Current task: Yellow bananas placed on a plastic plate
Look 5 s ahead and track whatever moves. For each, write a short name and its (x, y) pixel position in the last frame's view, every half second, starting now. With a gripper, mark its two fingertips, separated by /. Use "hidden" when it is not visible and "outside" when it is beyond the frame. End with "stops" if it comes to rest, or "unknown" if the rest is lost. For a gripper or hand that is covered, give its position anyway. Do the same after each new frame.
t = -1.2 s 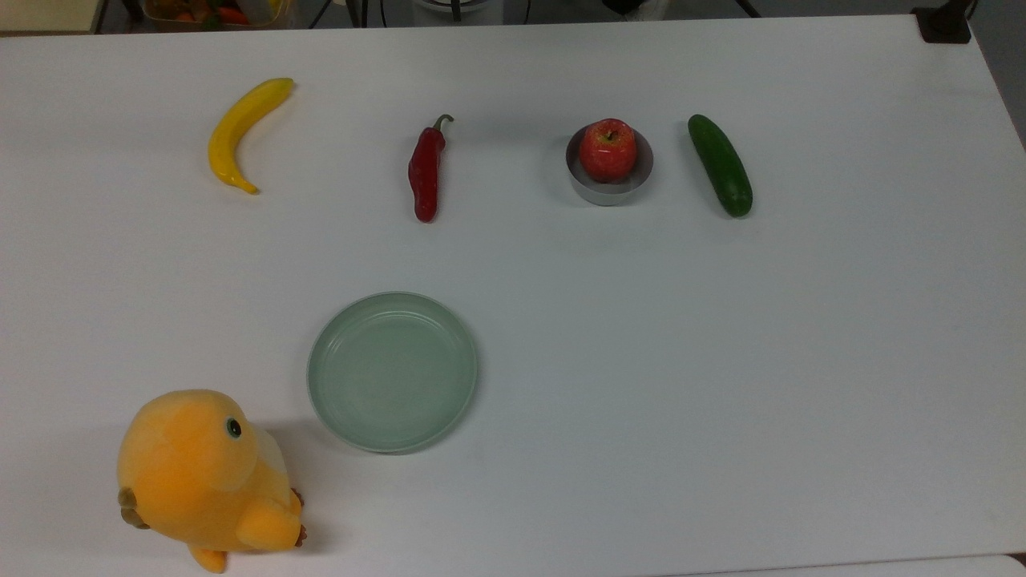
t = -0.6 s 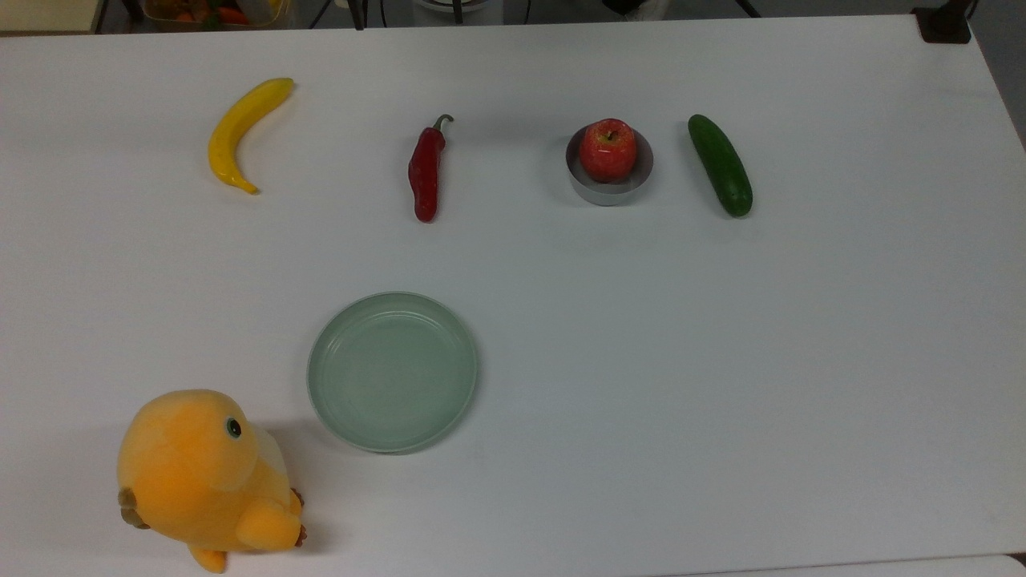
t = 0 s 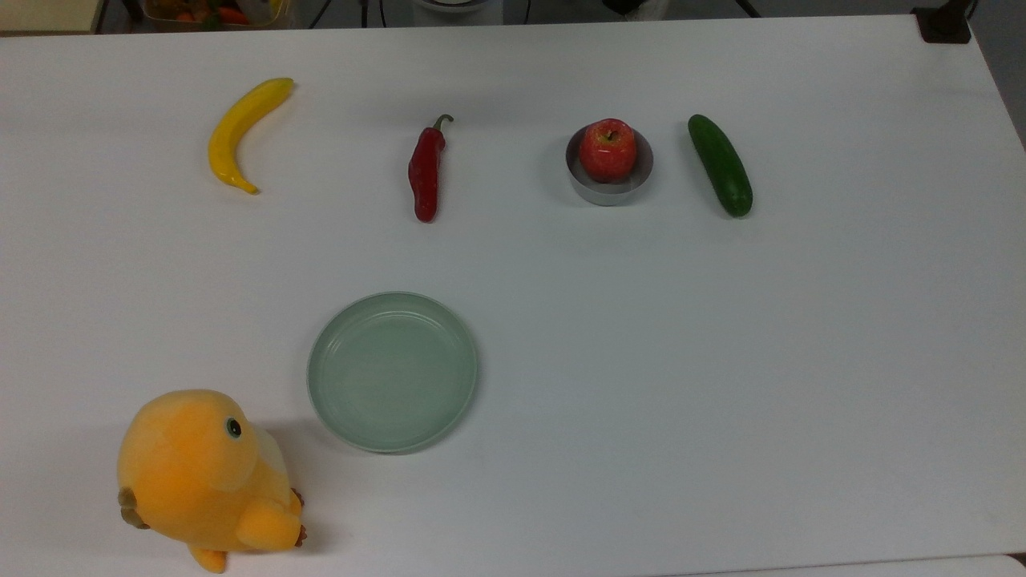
yellow banana: (240, 131) (240, 131) (240, 131) (240, 131) (240, 131) (240, 131) (242, 133) (229, 134) (226, 149) (268, 208) (319, 290)
black two-finger gripper: outside outside (178, 66)/(250, 80) (184, 115)/(252, 130) (191, 135)/(257, 151) (202, 142)/(252, 155) (212, 144)/(244, 154) (198, 142)/(228, 153) (194, 157)/(224, 169) (236, 216)/(266, 229) (286, 297)/(315, 312)

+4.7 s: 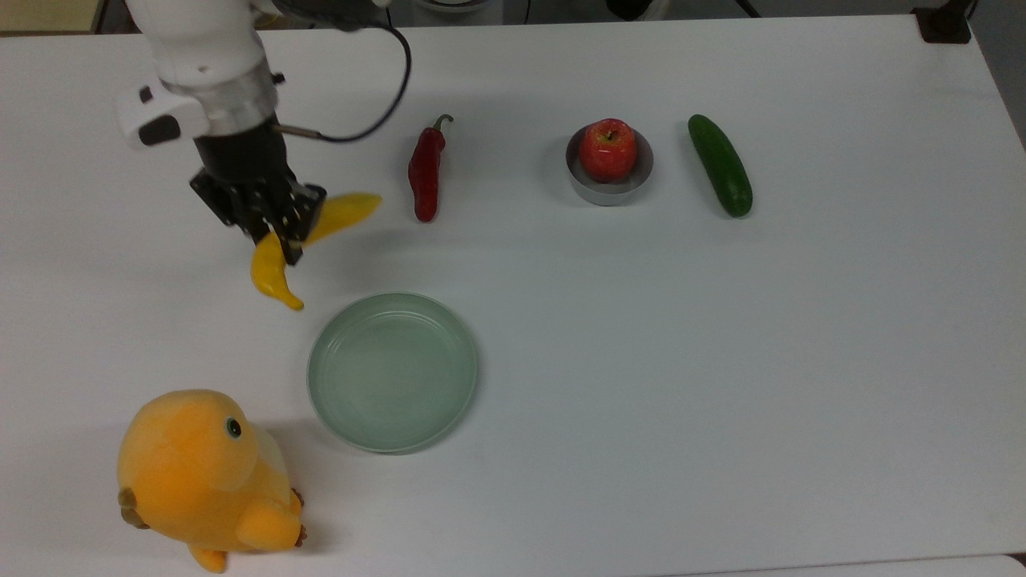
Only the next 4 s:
yellow banana: (295, 242) (335, 322) (354, 350) (367, 365) stops
black two-finger gripper: (263, 250)/(293, 264) (301, 328)/(329, 343) (322, 355)/(349, 371) (312, 356)/(366, 375) (289, 321)/(369, 343) (297, 159)/(383, 178) (301, 79)/(390, 95) outside (404, 37)/(500, 40)

